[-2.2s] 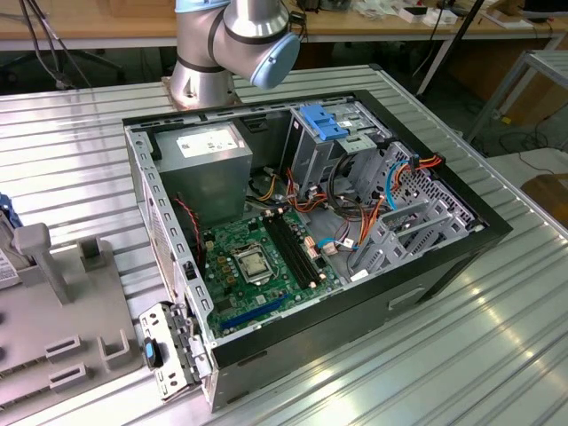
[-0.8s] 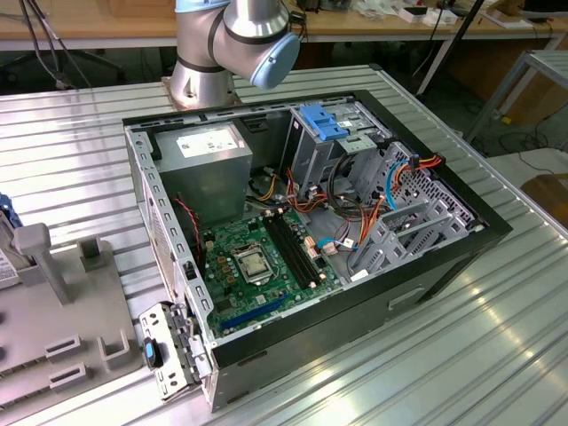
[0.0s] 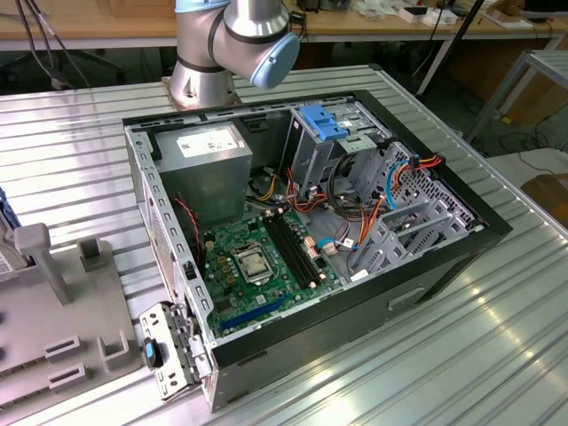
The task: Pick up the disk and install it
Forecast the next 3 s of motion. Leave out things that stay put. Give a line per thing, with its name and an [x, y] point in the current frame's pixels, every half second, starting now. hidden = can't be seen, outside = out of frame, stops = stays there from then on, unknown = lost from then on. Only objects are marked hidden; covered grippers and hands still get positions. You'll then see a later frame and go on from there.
hard disk in blue caddy: [6, 233] [6, 230] [5, 227] [5, 224] [4, 219] [3, 213] [2, 208]

